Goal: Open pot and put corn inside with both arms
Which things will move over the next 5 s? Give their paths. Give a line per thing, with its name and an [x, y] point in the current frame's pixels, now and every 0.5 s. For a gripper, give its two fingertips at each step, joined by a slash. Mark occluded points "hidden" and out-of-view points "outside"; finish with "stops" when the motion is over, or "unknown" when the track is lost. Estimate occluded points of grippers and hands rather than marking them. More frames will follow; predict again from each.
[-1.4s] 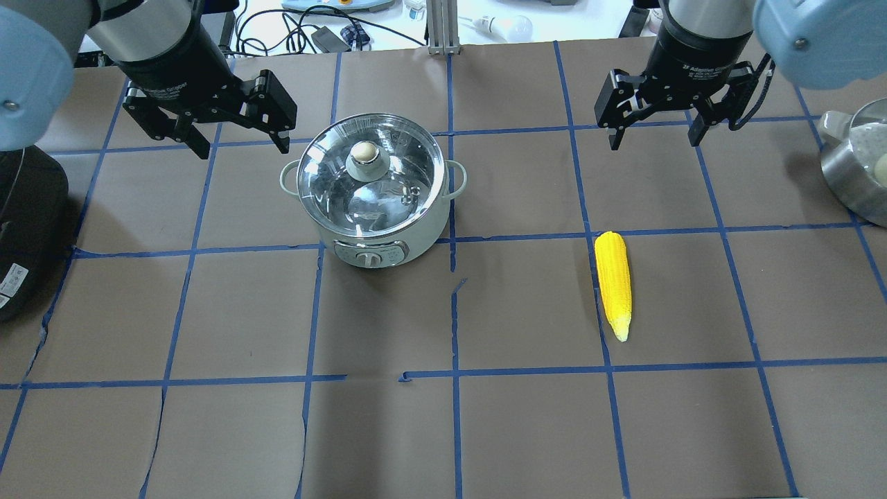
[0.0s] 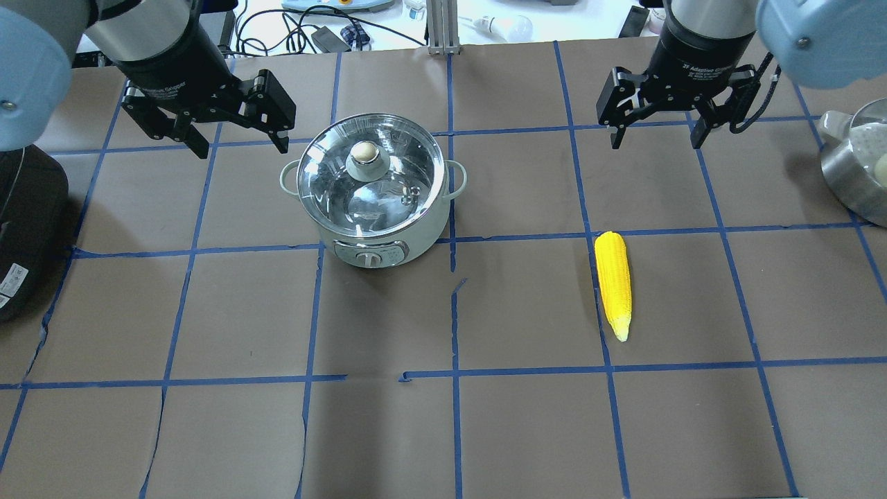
robot's left gripper: [210, 153]/[283, 147] [210, 153]/[283, 147] [210, 153]/[283, 147] [210, 153]/[283, 147] [210, 149]/[282, 141] [232, 143]/[298, 136] [298, 128]/[356, 119] [325, 134]/[381, 128] [330, 146]/[386, 140] [338, 153]/[390, 147] [352, 157]/[384, 153]
robot's right gripper: [617, 143]/[691, 143] [619, 143]/[692, 142] [620, 142]/[693, 141] [620, 144]/[694, 142] [622, 145]/[695, 143] [622, 153]/[694, 146] [623, 194]/[690, 187] [606, 237]/[666, 235] [592, 272]/[646, 272] [586, 275]/[638, 275] [596, 274]/[625, 274]

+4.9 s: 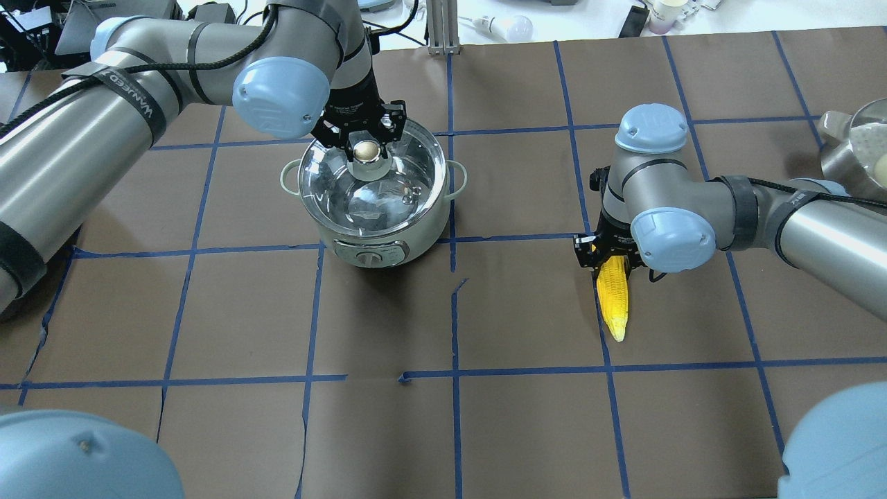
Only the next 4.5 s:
glass pot lid: [371, 175] [362, 158] [306, 131] [259, 161] [211, 191] [176, 219] [188, 239] [194, 241] stops
yellow corn cob: [613, 286] [609, 271] [601, 232] [532, 205] [463, 177] [403, 160] [383, 182] stops
robot's left gripper: [350, 157]/[386, 153] [348, 136]/[378, 132] [282, 109]/[313, 107] [187, 123]/[216, 124] [150, 171]/[178, 171] [155, 203]/[181, 204] [168, 224]/[194, 224] [175, 228]/[200, 227] [157, 214]/[202, 213] [152, 176]/[205, 174]
robot's right gripper: [594, 274]/[628, 274] [596, 257]/[620, 258] [592, 217]/[615, 220] [567, 181]/[587, 184] [482, 140]/[501, 144] [394, 139]/[414, 141] [377, 160]/[397, 161] [358, 153]/[410, 156] [382, 132]/[439, 132] [504, 108]/[568, 111]

